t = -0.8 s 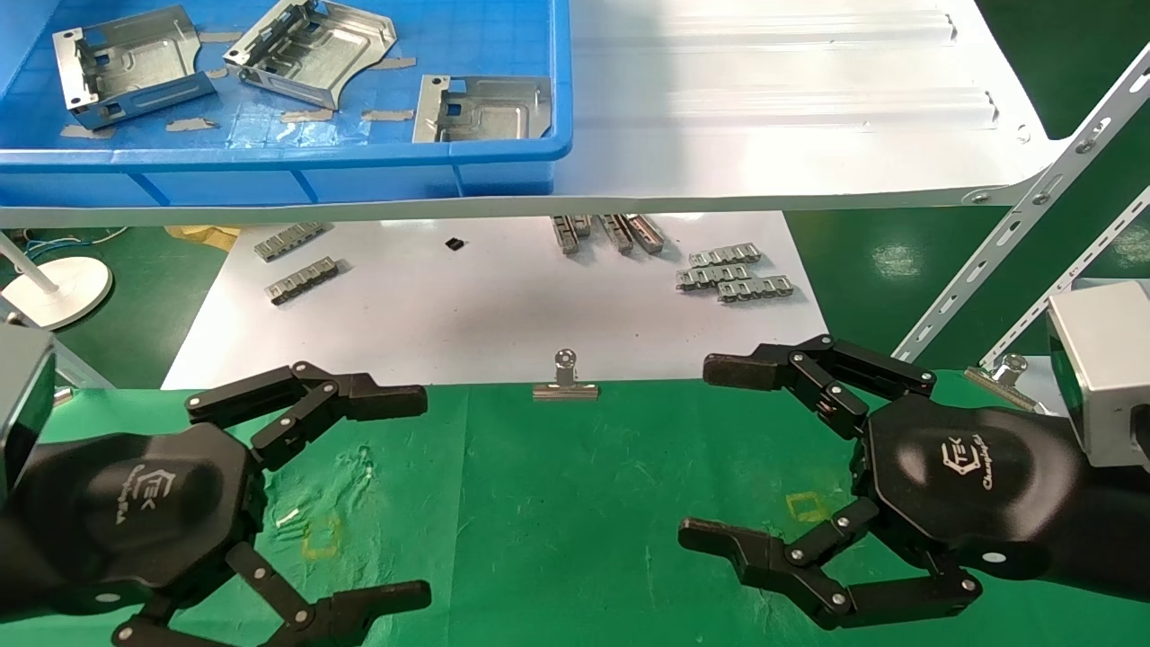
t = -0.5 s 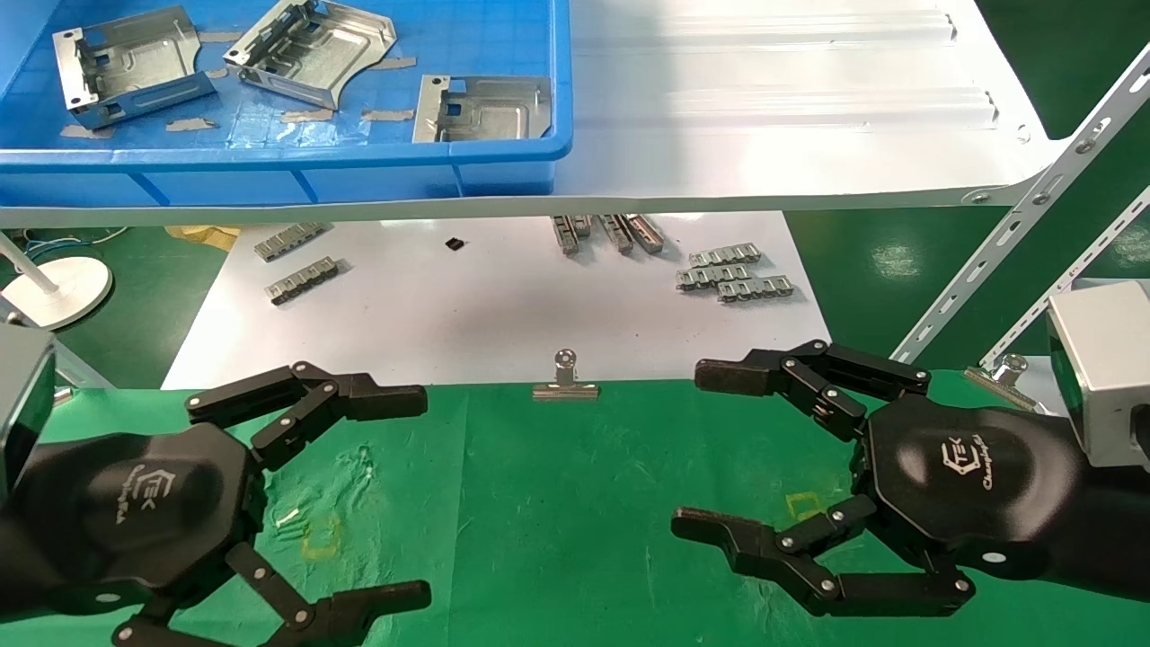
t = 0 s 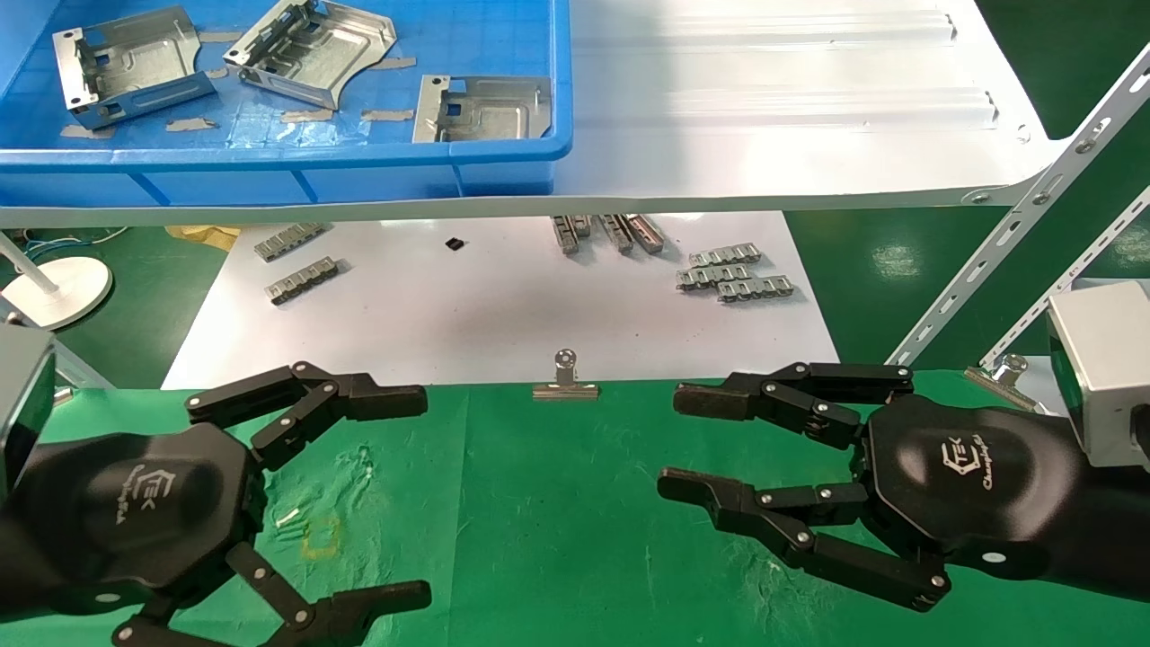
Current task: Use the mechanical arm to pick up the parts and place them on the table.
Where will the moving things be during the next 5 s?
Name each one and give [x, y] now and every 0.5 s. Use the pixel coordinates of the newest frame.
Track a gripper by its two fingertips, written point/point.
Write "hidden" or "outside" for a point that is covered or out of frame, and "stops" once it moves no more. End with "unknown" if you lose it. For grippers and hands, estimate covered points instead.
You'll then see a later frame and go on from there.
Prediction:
metal bracket with curved cutout: [313, 52] [313, 52] [313, 52] [313, 52] [313, 52] [313, 52] [318, 53] [337, 38] [344, 16] [356, 81] [330, 326]
robot's left gripper: [422, 574]/[421, 416] [422, 574]/[421, 416] [414, 411]/[395, 275] [379, 8]/outside [310, 24]/outside [309, 48]/[247, 12] [304, 49]/[266, 27] [308, 12]/[295, 5] outside [311, 38]/[304, 22] [336, 352]/[335, 337]
robot's right gripper: [730, 479]/[736, 404] [724, 451]/[726, 426] [723, 442]/[724, 435] [723, 441]/[724, 435] [723, 442]/[724, 435] [723, 451]/[726, 426] [730, 478]/[736, 405] [744, 505]/[751, 388] [749, 513]/[756, 384] stops

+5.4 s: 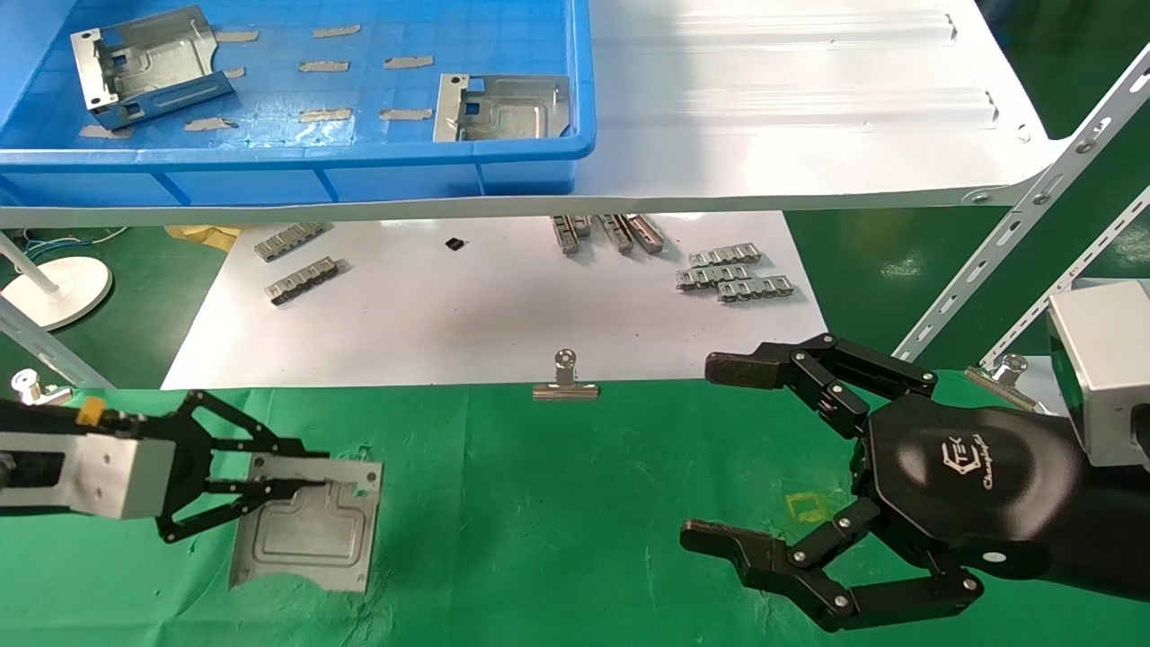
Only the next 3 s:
robot's left gripper: [320, 460]/[323, 446] [317, 465]/[319, 449] [331, 398]/[327, 359] [330, 404]/[320, 329] [352, 419]/[339, 326] [383, 436]/[368, 334] [404, 471]/[392, 354]

